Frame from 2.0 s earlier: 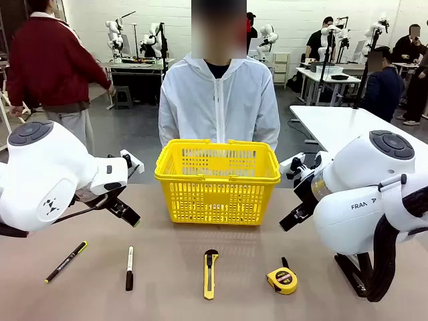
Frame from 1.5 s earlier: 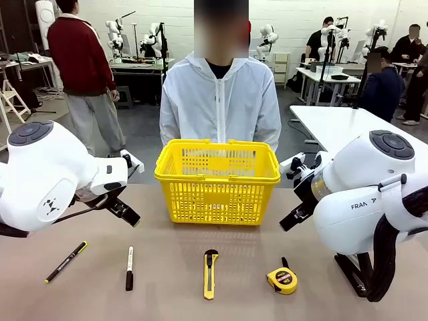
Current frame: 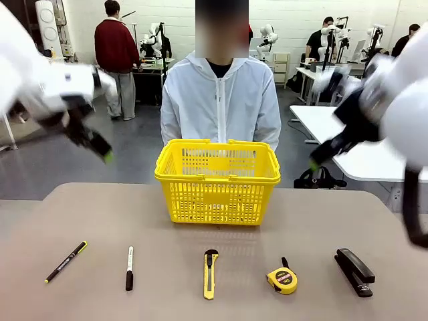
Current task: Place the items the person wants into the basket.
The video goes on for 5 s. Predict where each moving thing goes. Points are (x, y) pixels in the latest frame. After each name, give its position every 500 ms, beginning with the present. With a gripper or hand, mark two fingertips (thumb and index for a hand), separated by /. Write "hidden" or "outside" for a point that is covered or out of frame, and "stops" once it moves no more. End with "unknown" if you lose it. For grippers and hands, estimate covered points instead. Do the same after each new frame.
hand on the right: outside outside outside outside outside outside outside (310, 104)/(326, 97) (319, 151)/(332, 155) (328, 197)/(339, 213) (325, 195)/(336, 210)
robot's left gripper: (108, 157)/(83, 141) (102, 103)/(75, 88) (96, 103)/(73, 91) outside outside stops
robot's right gripper: (343, 147)/(313, 161) (362, 95)/(327, 108) (373, 93)/(339, 104) outside outside outside outside outside outside outside (407, 177)/(371, 169)

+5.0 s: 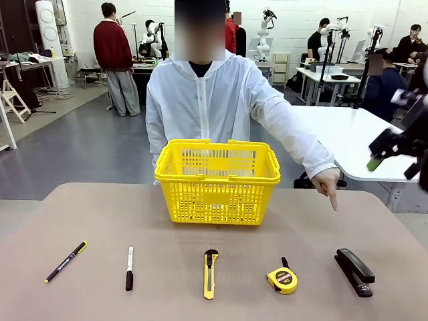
black stapler: (355, 272) (355, 272) (355, 272) (355, 272) (355, 272) (355, 272) (355, 272) (355, 272) (355, 264) (354, 256) (312, 219)
robot's right gripper: (407, 177)/(371, 169) (395, 219)/(358, 212) (383, 233)/(348, 230) (375, 237)/(342, 234) (375, 238)/(342, 235) (373, 254)/(340, 256) (369, 264)/(337, 266) (355, 271)/(348, 272) (357, 271)/(346, 272) (360, 261)/(349, 261) (373, 170)/(359, 172)

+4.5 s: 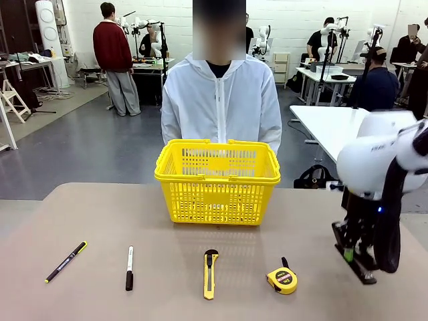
black stapler: (354, 256) (312, 219) (269, 183) (227, 146) (226, 167) (224, 178) (226, 201) (226, 207) stops
robot's right gripper: (360, 261)/(349, 261) (373, 170)/(359, 172) (273, 129)/(264, 133) (230, 143)/(224, 147) (229, 170)/(224, 173) (225, 179)/(221, 182) (229, 176)/(220, 183) (231, 173)/(219, 182) (232, 166)/(219, 175) (297, 112)/(275, 120) (418, 128)/(397, 131)

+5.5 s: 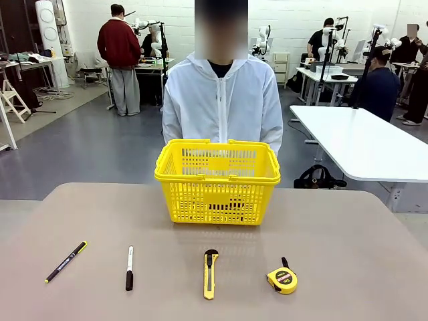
hand on the left: outside outside outside outside (161, 147)/(155, 158) (128, 166)/(118, 181) (95, 184)/(82, 203) (87, 190)/(73, 210) (85, 193)/(71, 214) (89, 192)/(75, 212) (97, 186)/(84, 206)
robot's left gripper: outside outside outside outside outside outside outside (7, 126)/outside (58, 198)/(40, 185) (63, 211)/(41, 199) (64, 215)/(43, 203)

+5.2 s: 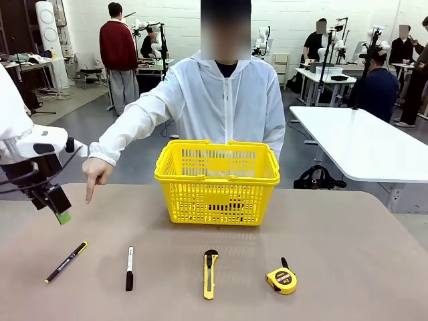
black and yellow highlighter pen: (66, 262) (66, 262) (66, 262) (66, 262) (66, 262) (66, 262) (66, 262) (64, 262) (56, 253) (57, 186) (121, 149)
hand on the left: (100, 184)/(88, 203) (116, 180)/(105, 193) (132, 175)/(123, 183) (145, 172)/(137, 175) outside outside outside outside outside outside outside
robot's left gripper: (65, 221)/(44, 208) (80, 238)/(59, 224) (86, 256)/(66, 242) (86, 264)/(66, 250) (85, 262)/(65, 248) (79, 260)/(69, 254) (77, 257)/(72, 254) (76, 256)/(73, 255) (70, 252)/(67, 250) (61, 184)/(59, 181) (131, 136)/(129, 134)

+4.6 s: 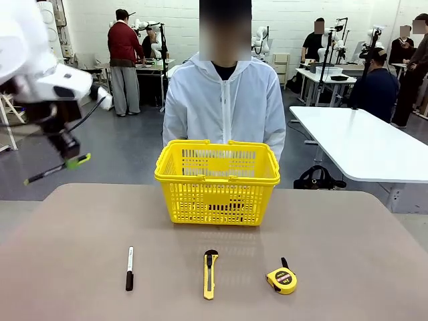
black and yellow highlighter pen: (58, 169) (137, 144) (182, 146) (196, 156) (198, 163) (198, 170) (199, 177) (196, 198) (195, 203) stops
robot's left gripper: (70, 169)/(68, 167) (146, 135)/(144, 133) (196, 146)/(194, 144) (206, 157)/(205, 155) (206, 157)/(205, 155) (207, 165)/(206, 163) (207, 178)/(207, 176) (209, 176)/(206, 171) (210, 179)/(205, 168) (209, 164)/(202, 151) (160, 136)/(155, 122)

